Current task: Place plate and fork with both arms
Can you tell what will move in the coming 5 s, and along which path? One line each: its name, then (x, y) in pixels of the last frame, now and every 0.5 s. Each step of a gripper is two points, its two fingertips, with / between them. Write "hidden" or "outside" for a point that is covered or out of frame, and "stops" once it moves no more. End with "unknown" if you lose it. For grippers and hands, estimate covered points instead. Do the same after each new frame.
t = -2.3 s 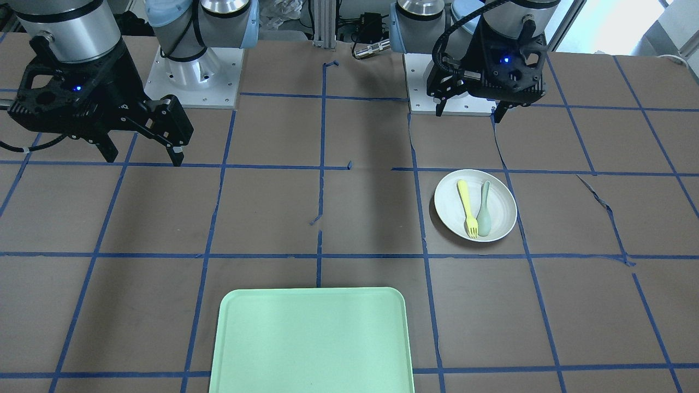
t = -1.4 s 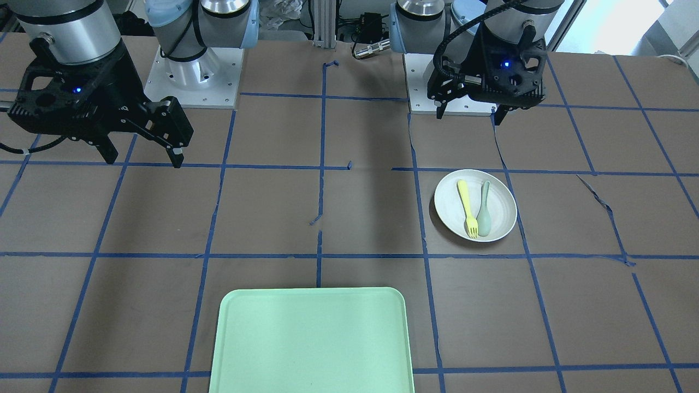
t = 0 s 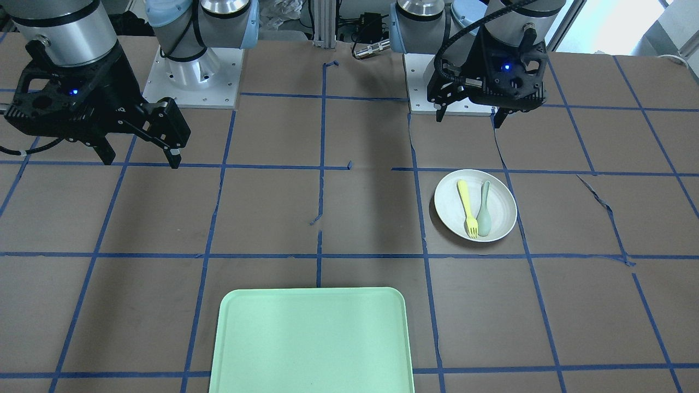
robot's left gripper: (492, 125)/(440, 120) (492, 125)/(439, 119) (497, 130)/(445, 125) (529, 140)/(479, 140) (552, 163)/(507, 166) (557, 189)/(517, 189) (560, 201)/(525, 195) (541, 210)/(509, 203) (527, 212)/(503, 205) (522, 212)/(502, 206) (509, 208)/(507, 207)

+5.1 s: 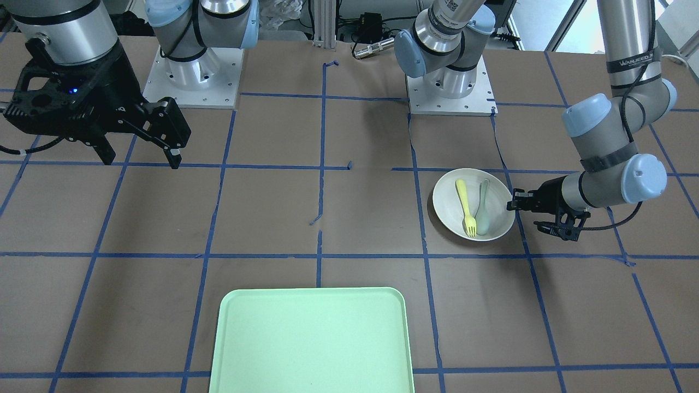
white round plate: (473, 204) (470, 204) (468, 218) (437, 248) (396, 282) (354, 316) (328, 332) (307, 344) stops
yellow plastic fork: (465, 207) (462, 208) (460, 223) (430, 252) (389, 286) (347, 321) (322, 337) (302, 350) stops
pale green spoon: (483, 209) (479, 208) (478, 221) (448, 248) (407, 279) (367, 310) (341, 327) (322, 340) stops
robot's left gripper: (508, 207)/(507, 207) (505, 207)/(504, 207) (509, 215)/(507, 215) (485, 235)/(483, 235) (446, 258)/(444, 258) (401, 298)/(399, 298) (370, 328)/(368, 329) (354, 332)/(352, 332) (355, 335)/(347, 335) (386, 328)/(353, 327) (469, 259)/(419, 252)
robot's right gripper: (175, 164)/(114, 161) (176, 165)/(116, 161) (177, 165)/(116, 161) (177, 166)/(116, 162) (177, 165)/(116, 162) (176, 165)/(115, 161) (176, 165)/(116, 161) (176, 165)/(115, 161) (176, 166)/(115, 162) (177, 167)/(116, 163) (195, 223)/(138, 222)

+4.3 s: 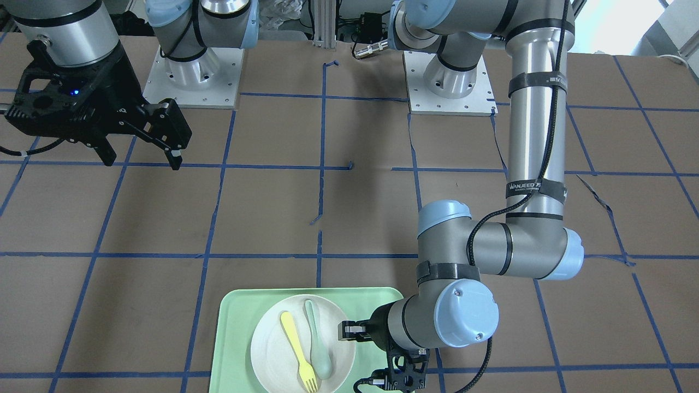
yellow plastic fork: (298, 351) (298, 351) (298, 351) (298, 351) (298, 351) (298, 351) (298, 351) (298, 352) (299, 352) (299, 353) (282, 357)
robot's left gripper: (363, 335)/(345, 335) (427, 302)/(382, 296) (505, 212)/(452, 206) (537, 143)/(479, 139) (522, 122)/(468, 119) (512, 133)/(460, 130) (504, 129)/(451, 128) stops
robot's right gripper: (176, 166)/(115, 162) (181, 187)/(121, 184) (221, 253)/(167, 256) (284, 298)/(238, 311) (299, 316)/(261, 332) (297, 327)/(272, 339) (298, 327)/(275, 338) (302, 325)/(279, 336) (298, 326)/(285, 332) (296, 326)/(286, 331) (287, 329)/(275, 332)

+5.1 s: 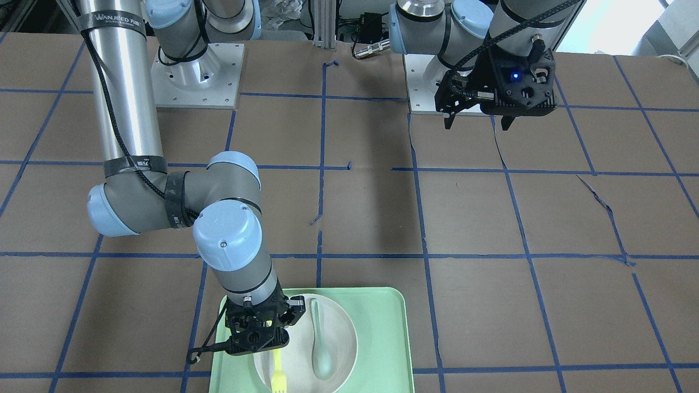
yellow plastic fork: (277, 358) (250, 357) (231, 356) (230, 354) stops
robot's right gripper: (282, 330)/(271, 332) (248, 328)/(237, 329) (244, 325)/(233, 325) (249, 325)/(227, 325) (235, 291)/(186, 291) (175, 203)/(118, 199) (176, 151)/(116, 147) stops

